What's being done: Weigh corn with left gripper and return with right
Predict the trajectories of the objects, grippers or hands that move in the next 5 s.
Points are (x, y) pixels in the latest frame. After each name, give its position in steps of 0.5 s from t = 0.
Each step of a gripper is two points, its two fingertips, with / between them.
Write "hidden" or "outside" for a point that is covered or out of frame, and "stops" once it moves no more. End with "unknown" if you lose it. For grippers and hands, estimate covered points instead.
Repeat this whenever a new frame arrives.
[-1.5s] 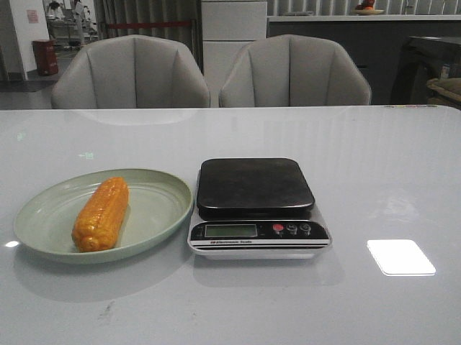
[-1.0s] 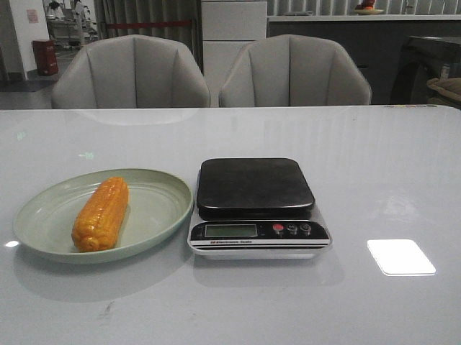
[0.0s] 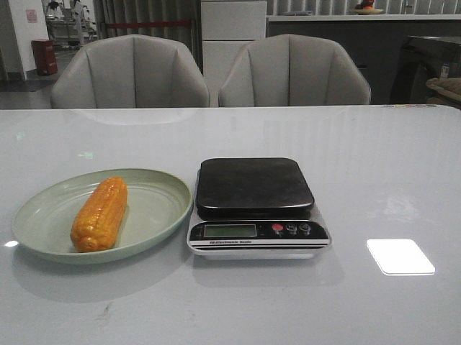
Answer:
orange corn cob: (101, 214) (101, 214) (101, 214) (101, 214) (121, 192) (169, 158) (209, 164) (249, 170) stops
robot's left gripper: outside outside (43, 134)/(93, 134) (89, 195)/(135, 198) (101, 228)/(126, 230) (181, 166)/(205, 166) (240, 190)/(270, 188) (247, 189)/(281, 185) (225, 107)/(261, 104) (54, 80)/(93, 74) outside

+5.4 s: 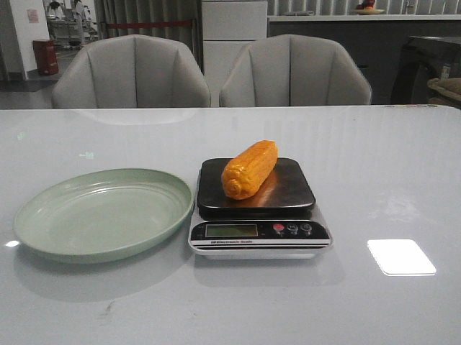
orange corn cob: (249, 170) (249, 170) (249, 170) (249, 170) (249, 170) (248, 167) (247, 163) (221, 155) (122, 175) (96, 214) (95, 215)
robot's right gripper: outside outside outside (455, 43)/outside (295, 60)/(349, 71) (230, 119)/(280, 131) (223, 177)/(272, 187) (201, 161)/(238, 168) (93, 197)/(138, 201) (66, 199)/(121, 208) (124, 135)/(179, 140)

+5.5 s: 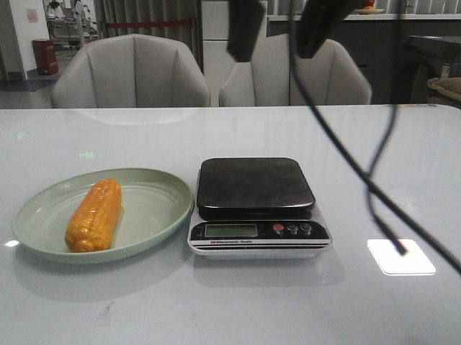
robot's right gripper: (244, 67)/(298, 65) (410, 34)/outside outside outside outside outside outside outside outside outside outside

